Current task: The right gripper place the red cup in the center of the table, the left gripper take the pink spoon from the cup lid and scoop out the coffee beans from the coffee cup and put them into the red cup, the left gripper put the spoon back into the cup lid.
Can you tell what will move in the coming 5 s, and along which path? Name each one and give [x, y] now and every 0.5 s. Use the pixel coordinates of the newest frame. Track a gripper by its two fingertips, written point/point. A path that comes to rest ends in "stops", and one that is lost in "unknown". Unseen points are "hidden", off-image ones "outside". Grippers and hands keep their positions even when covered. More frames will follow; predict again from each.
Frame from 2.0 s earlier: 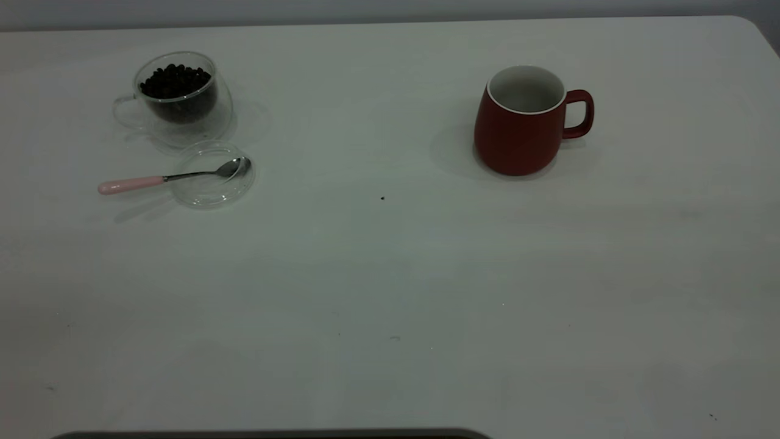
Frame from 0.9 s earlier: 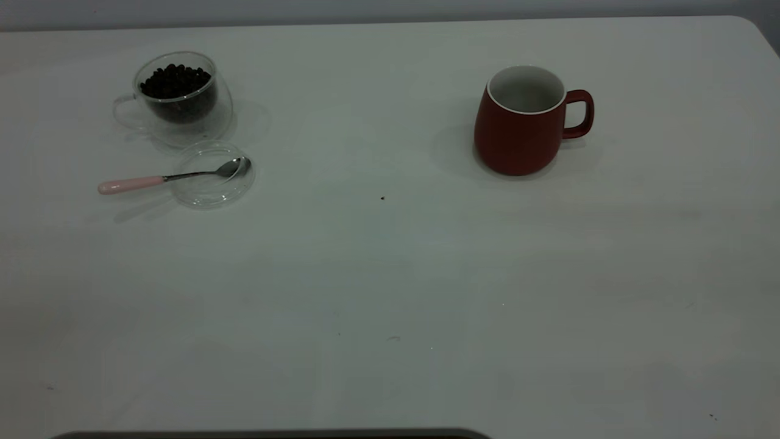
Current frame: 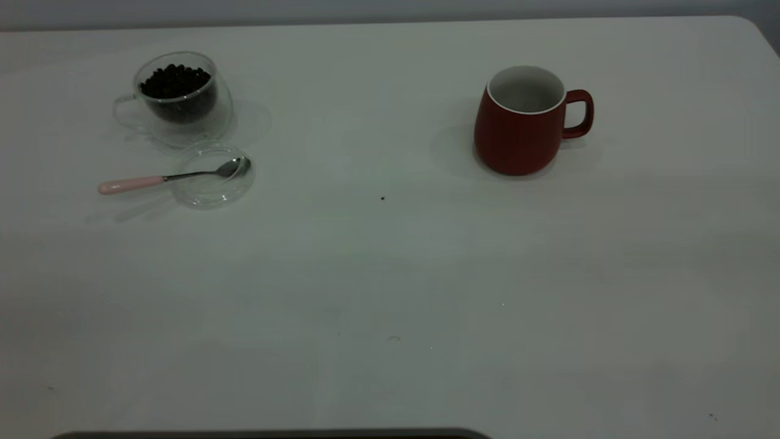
red cup: [526, 121] [526, 121] [526, 121] [526, 121] [526, 121] [460, 130] [383, 147] [364, 151] stops
robot's right gripper: outside outside [733, 63]/[763, 24] [629, 101]/[639, 59] [582, 120]/[585, 76] [493, 150]/[489, 103] [411, 133]/[421, 83] outside outside outside outside

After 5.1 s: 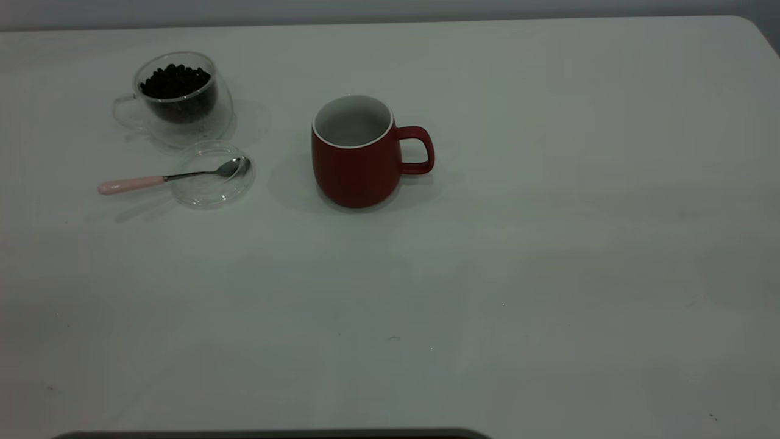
robot's left gripper: outside outside outside outside outside outside outside outside outside [11, 177]/[25, 130] [59, 203]/[67, 161]

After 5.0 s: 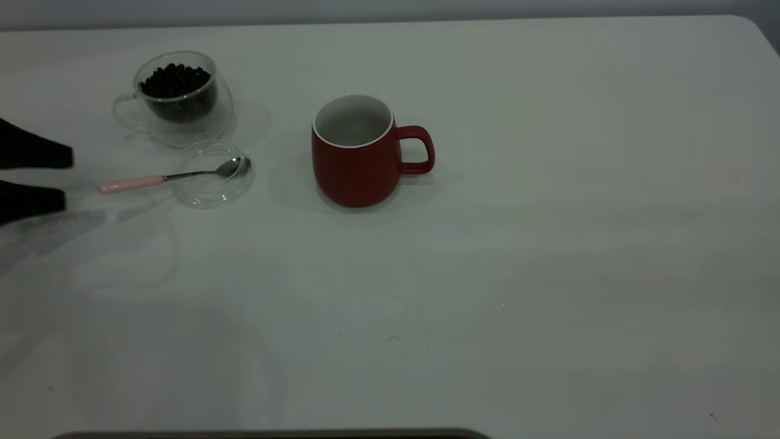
pink-handled spoon: [173, 177] [173, 177] [173, 177] [173, 172] [173, 167] [104, 87] [83, 38] [101, 50] [112, 64] [121, 75] [121, 73]
robot's left gripper: [53, 201]/[61, 158] [117, 199]/[124, 158] [134, 195]/[140, 153] [135, 179]/[138, 151] [133, 169]/[135, 161] [42, 103]/[42, 94] [27, 37]/[29, 31] [62, 40]/[66, 36] [92, 71]/[96, 66] [73, 71]/[76, 65] [82, 89]/[83, 81]

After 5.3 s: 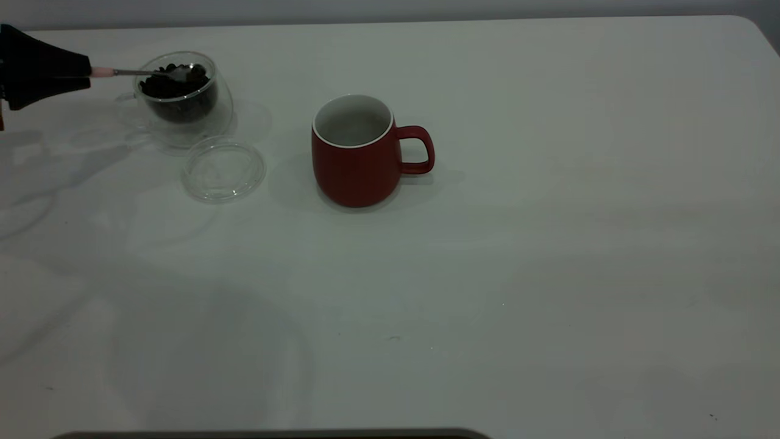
pink-handled spoon: [122, 72] [107, 76] [103, 80] [120, 58] [203, 52] [252, 73] [278, 87] [293, 95] [281, 72] [193, 72] [153, 127]
robot's left gripper: [82, 77]/[82, 68] [63, 88]/[62, 79] [66, 93]/[64, 83] [63, 62]/[62, 52] [159, 49]/[159, 39] [210, 69]/[211, 59] [236, 78]/[238, 71] [254, 89]/[257, 87] [234, 57]/[235, 52] [129, 76]/[129, 68] [77, 148]/[77, 140]

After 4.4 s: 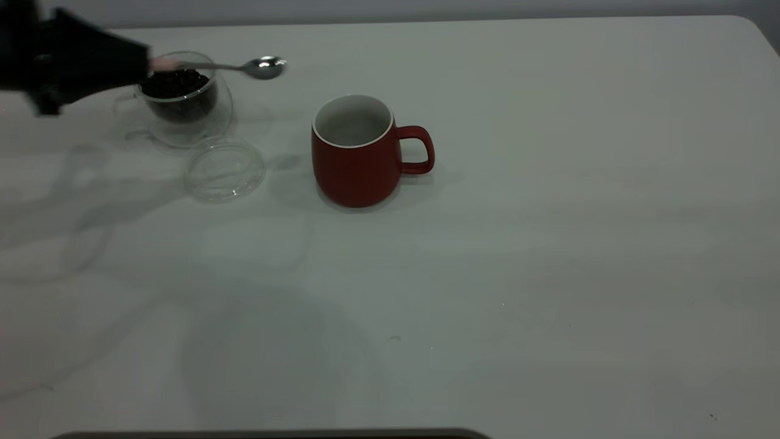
pink-handled spoon: [197, 66] [157, 120] [141, 158] [159, 167] [180, 167] [190, 170] stops
robot's left gripper: [148, 68]/[147, 60] [73, 141]/[72, 132] [85, 170]/[85, 163] [117, 171]/[118, 165] [137, 172]/[139, 165] [153, 182]/[154, 174] [151, 191]/[156, 170] [126, 189]/[132, 154] [65, 108]/[69, 71] outside outside

